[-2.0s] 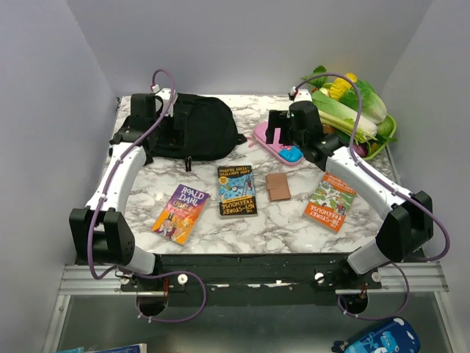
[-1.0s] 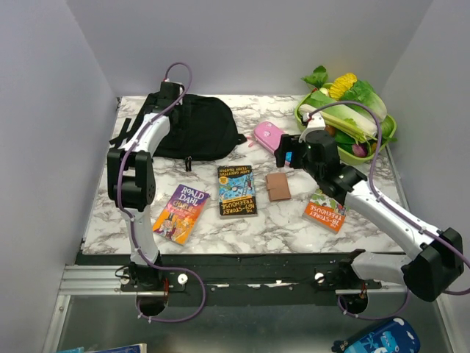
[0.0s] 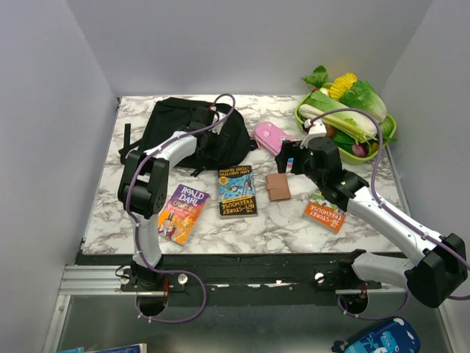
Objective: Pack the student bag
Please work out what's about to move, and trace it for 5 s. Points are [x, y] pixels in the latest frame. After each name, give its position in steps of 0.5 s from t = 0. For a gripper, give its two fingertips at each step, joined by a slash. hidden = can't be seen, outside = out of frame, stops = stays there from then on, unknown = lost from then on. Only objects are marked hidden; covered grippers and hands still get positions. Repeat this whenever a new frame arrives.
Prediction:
black backpack: [195, 135] [195, 135] [195, 135] [196, 135] [197, 129] [197, 122] [202, 140] [212, 184] [216, 201] stops
robot's left gripper: [198, 148]/[216, 156] [196, 139]/[216, 146] [172, 134]/[193, 134] [185, 146]/[186, 146] [186, 134]/[186, 134] [188, 106]/[188, 106] [192, 144]/[192, 144] [201, 192]/[205, 196] [204, 155]/[217, 162] [214, 162]/[227, 164] [222, 160]/[233, 162]
robot's right gripper: [276, 157]/[298, 155] [269, 162]/[291, 159] [271, 159]/[292, 156] [275, 163]/[295, 161] [280, 167]/[299, 164] [288, 165]/[307, 163] [293, 162]/[312, 160] [275, 163]/[294, 159] [245, 164]/[263, 157] [251, 179]/[268, 172] [251, 179]/[268, 172]

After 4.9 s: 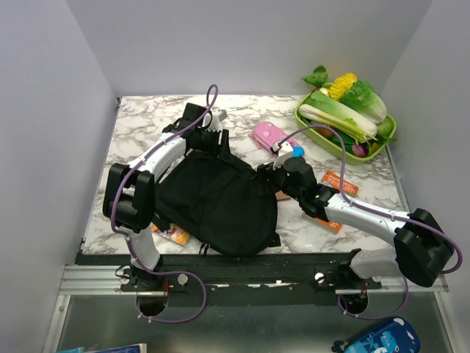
black backpack: [216, 201] [216, 201] [216, 201] [216, 201] [216, 202] [215, 203] [211, 204] [206, 205] [208, 203] [218, 194] [220, 192]
robot's left gripper: [221, 158]/[232, 160] [226, 164]/[231, 165] [229, 166]/[229, 166] [225, 163]/[225, 163] [224, 168]/[224, 168] [219, 173]/[219, 173] [202, 187]/[202, 187] [184, 202]/[184, 202] [185, 204]/[185, 204] [176, 213]/[176, 213] [182, 179]/[184, 180]
robot's right gripper: [251, 180]/[268, 172] [252, 178]/[267, 172] [252, 178]/[266, 172] [239, 177]/[256, 167] [231, 182]/[243, 173] [238, 176]/[238, 176] [244, 176]/[244, 176] [244, 169]/[244, 169] [246, 169]/[246, 169] [256, 164]/[256, 163] [248, 159]/[268, 157]

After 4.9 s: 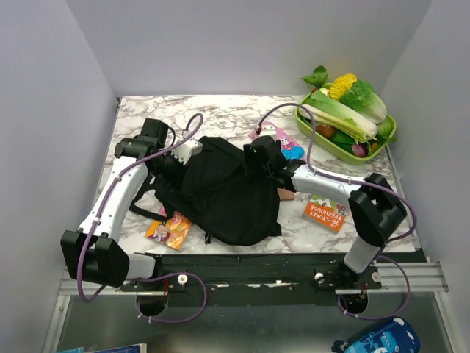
brown wallet: [282, 187] [282, 187] [282, 187] [282, 186] [288, 181] [285, 173] [264, 176] [256, 191] [257, 195] stops
robot's left gripper: [179, 188]/[181, 189] [199, 180]/[200, 180] [204, 180]/[205, 181] [204, 183]/[205, 184] [205, 185]/[206, 186] [212, 190]/[215, 192] [210, 191]/[214, 194] [210, 189]/[210, 189] [202, 177]/[218, 192] [204, 181]/[218, 195] [210, 185]/[210, 185]
robot's right gripper: [248, 162]/[267, 160] [259, 163]/[280, 162] [282, 180]/[303, 183] [277, 185]/[289, 189] [288, 187]/[288, 187] [296, 167]/[296, 167] [268, 176]/[268, 176] [261, 189]/[261, 189] [263, 195]/[263, 195] stops

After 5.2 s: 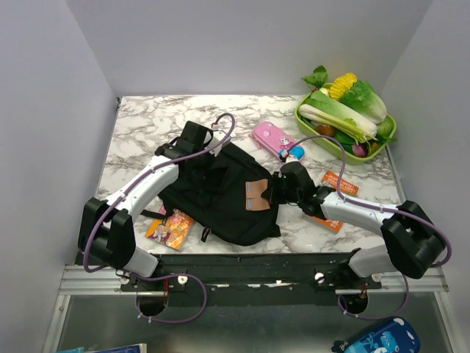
brown wallet: [258, 195] [250, 185] [234, 172] [224, 187] [217, 187] [216, 191] [213, 191] [214, 192] [212, 187] stops
robot's left gripper: [205, 171]/[205, 171] [208, 174]/[208, 174] [210, 173]/[210, 173] [210, 173]/[210, 173] [211, 177]/[211, 177] [211, 180]/[211, 180] stops
robot's right gripper: [264, 195]/[264, 195] [264, 193]/[264, 193] [236, 173]/[236, 173] [229, 190]/[229, 190] [216, 185]/[216, 185] [219, 191]/[219, 191] [214, 190]/[214, 190] [216, 192]/[216, 192] [206, 174]/[223, 173] [231, 188]/[231, 188] [221, 183]/[221, 183]

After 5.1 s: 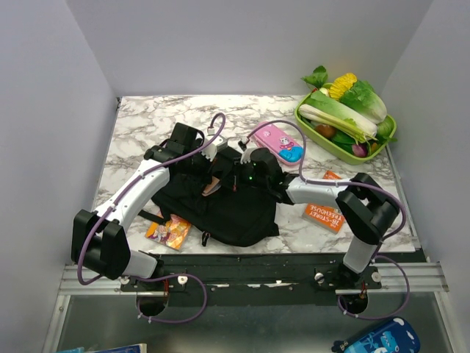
black backpack: [217, 193] [216, 192] [215, 191] [217, 192] [224, 195] [231, 201] stops
brown wallet: [211, 187] [206, 186] [206, 184] [210, 183] [217, 185] [226, 191] [228, 190] hidden hidden hidden hidden
robot's left gripper: [212, 181]/[212, 181] [213, 183]/[213, 183] [209, 179]/[209, 179] [165, 182]/[176, 186] [166, 190]/[172, 192] [181, 180]/[181, 180] [178, 166]/[187, 169] [171, 174]/[176, 176] [174, 177]/[181, 180] [166, 179]/[177, 183] [174, 182]/[187, 188]
robot's right gripper: [220, 183]/[220, 183] [209, 174]/[209, 174] [228, 164]/[239, 161] [254, 176]/[267, 172] [271, 183]/[271, 183] [268, 201]/[281, 198] [225, 171]/[239, 161] [203, 192]/[212, 178] [201, 196]/[209, 183] [198, 189]/[204, 182] [202, 184]/[202, 184]

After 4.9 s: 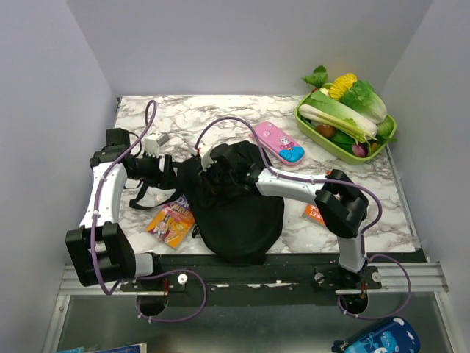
black backpack: [232, 201] [234, 201] [235, 201] [235, 201] [236, 199] [235, 196] [234, 194] [233, 193] [231, 191] [228, 185] [217, 181]
robot's left gripper: [169, 180]/[182, 185] [194, 185]/[204, 194] [199, 183]/[208, 193] [207, 190]/[209, 193] [208, 191]/[208, 191] [206, 190]/[206, 190] [205, 192]/[205, 192] [207, 182]/[207, 182] [207, 182]/[207, 182] [209, 164]/[209, 164] [199, 157]/[199, 157]
robot's right gripper: [201, 185]/[201, 185] [211, 184]/[211, 184] [213, 177]/[213, 177] [212, 177]/[212, 177] [221, 171]/[221, 171] [241, 162]/[241, 162] [259, 157]/[266, 157] [259, 171]/[276, 169] [280, 213]/[297, 213] [278, 174]/[278, 174] [261, 175]/[284, 172]

